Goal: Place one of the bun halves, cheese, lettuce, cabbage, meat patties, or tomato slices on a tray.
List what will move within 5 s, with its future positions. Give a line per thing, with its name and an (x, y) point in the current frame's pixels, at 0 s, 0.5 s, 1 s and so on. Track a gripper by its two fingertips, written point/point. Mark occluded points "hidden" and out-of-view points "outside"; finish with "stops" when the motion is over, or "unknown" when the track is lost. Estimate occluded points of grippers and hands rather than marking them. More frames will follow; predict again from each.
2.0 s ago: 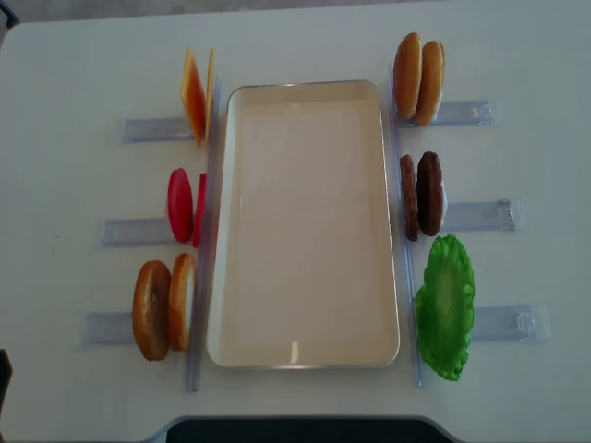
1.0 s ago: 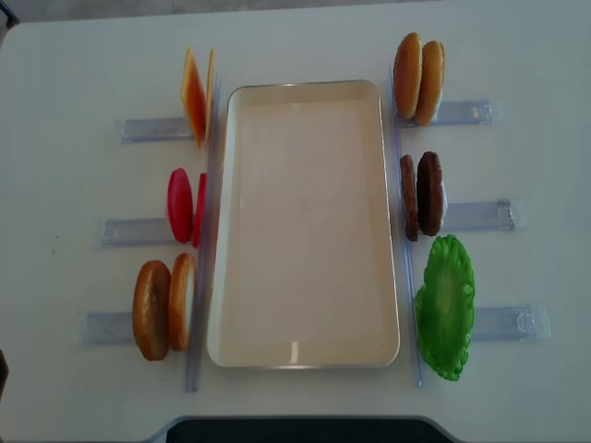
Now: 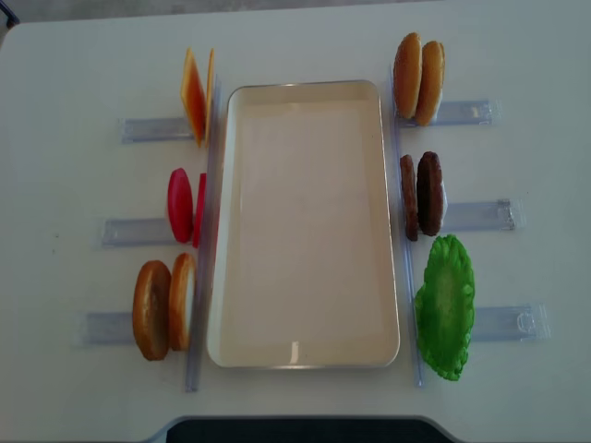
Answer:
robot's left gripper: outside outside outside/(32, 248) (15, 232)/(64, 218) (17, 232)/(65, 219) (33, 230)/(79, 218) (117, 229)/(162, 222) (143, 241)/(188, 234) (143, 248)/(188, 240) (144, 273)/(189, 266) (154, 273)/(198, 266)

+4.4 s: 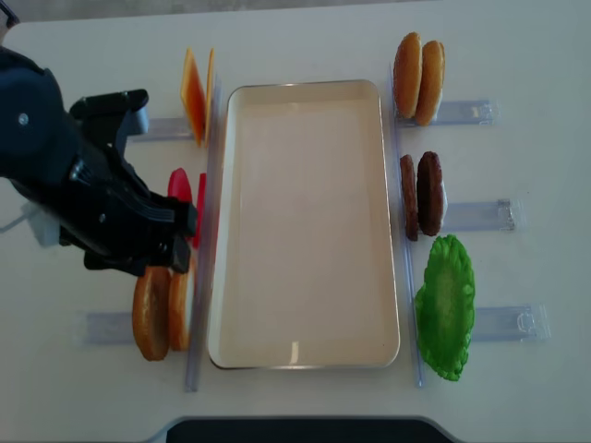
bun half with white cut face: (183, 302) (183, 302) (183, 302) (185, 304) (189, 307) (189, 307) (187, 308) (182, 312) (174, 312) (176, 304) (193, 246)
robot's left gripper: (143, 270)/(188, 264) (153, 274)/(197, 267) (161, 281)/(205, 274) (180, 296)/(223, 294) (169, 298)/(213, 297) (169, 303)/(213, 302) (168, 303)/(212, 304) (167, 312)/(198, 313) (158, 317)/(178, 319) (158, 314)/(173, 315) (175, 258)/(191, 259)

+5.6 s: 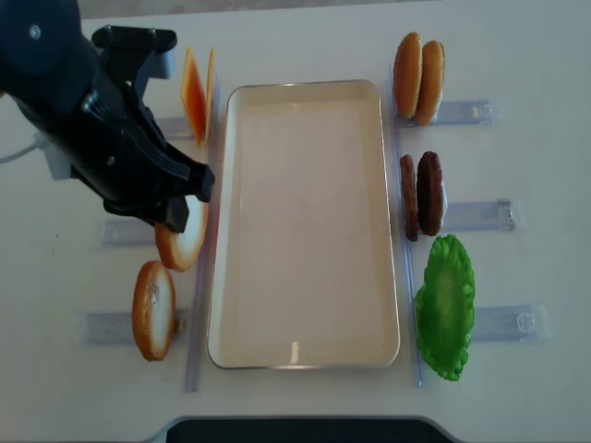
bun half with white cut face: (182, 217) (191, 220) (260, 196) (283, 206) (307, 216) (322, 230) (322, 245) (318, 255) (313, 261) (309, 266) (309, 266)
robot's left gripper: (168, 223)/(184, 223) (176, 226)/(193, 226) (259, 199)/(273, 197) (306, 213)/(318, 208) (322, 211)/(332, 205) (329, 234)/(338, 229) (330, 250)/(338, 245) (321, 260)/(343, 246) (298, 255)/(327, 238) (287, 273)/(319, 256) (273, 258)/(307, 242)

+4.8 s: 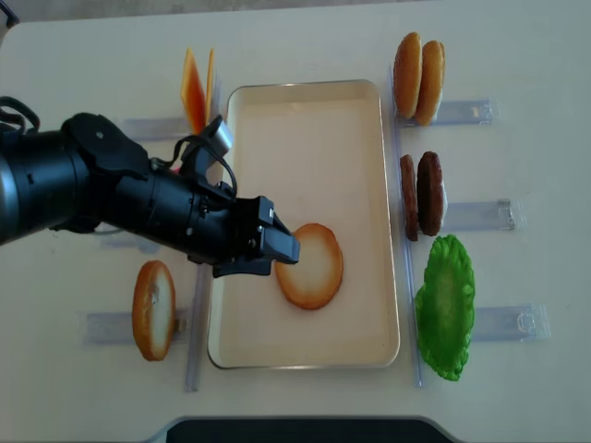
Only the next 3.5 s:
robot's left gripper: (287, 261)/(319, 245) (238, 252)/(276, 241) (131, 251)/(177, 254) (97, 242)/(144, 243) (8, 239)/(54, 229) outside/(40, 232) outside/(14, 293) outside/(11, 322)

